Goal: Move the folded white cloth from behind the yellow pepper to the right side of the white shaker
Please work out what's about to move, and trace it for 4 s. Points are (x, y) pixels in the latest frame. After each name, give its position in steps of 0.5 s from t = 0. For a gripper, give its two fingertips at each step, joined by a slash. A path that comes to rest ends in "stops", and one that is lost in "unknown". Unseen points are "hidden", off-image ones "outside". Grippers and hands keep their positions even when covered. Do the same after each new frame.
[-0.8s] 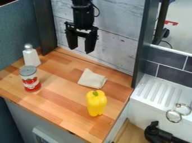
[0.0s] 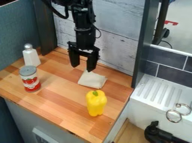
folded white cloth: (92, 79) (92, 79) (92, 79) (92, 81) (77, 81) (62, 73) (57, 64) stops
black robot gripper: (75, 66)/(90, 71) (85, 68)/(100, 74) (89, 74)/(104, 79) (92, 82)/(106, 87) (77, 84)/(92, 87) (62, 75)/(74, 78) (57, 67)/(67, 70) (59, 60)/(70, 64) (60, 56)/(71, 61)

